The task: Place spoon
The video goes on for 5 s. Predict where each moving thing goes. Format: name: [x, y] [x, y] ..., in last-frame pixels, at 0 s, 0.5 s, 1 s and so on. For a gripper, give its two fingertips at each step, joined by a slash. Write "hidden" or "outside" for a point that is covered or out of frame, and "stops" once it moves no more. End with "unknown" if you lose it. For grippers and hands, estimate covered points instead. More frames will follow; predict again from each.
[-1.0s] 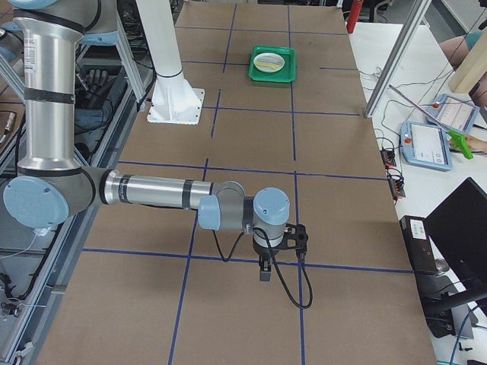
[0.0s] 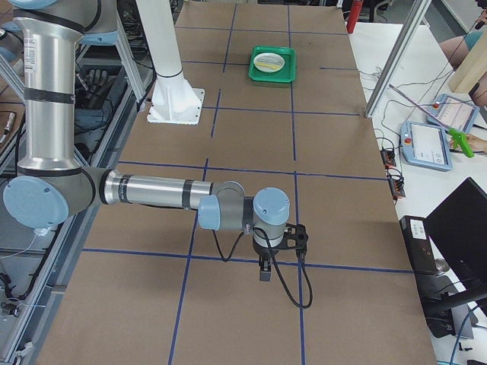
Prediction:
robot's left gripper: outside outside [272, 10]/[269, 14] [279, 37]/[276, 43] [275, 54]/[272, 61] [271, 63]/[268, 69] [269, 66]/[266, 71] [268, 68]/[267, 70] [268, 67]/[268, 68] [276, 60]/[275, 62] [275, 72]/[275, 74]

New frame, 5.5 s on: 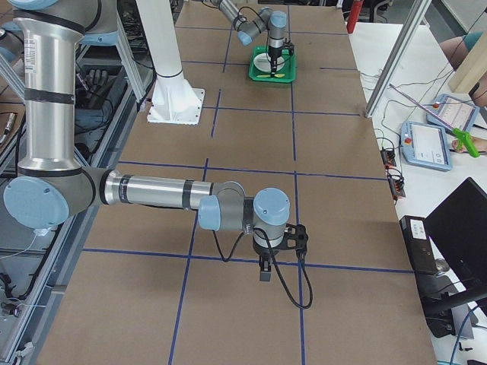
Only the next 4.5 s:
robot's left gripper: [270, 78]/[270, 80] [271, 77]/[271, 80] [285, 58]/[287, 65] [298, 22]/[299, 27] outside/[290, 3] outside outside outside stops

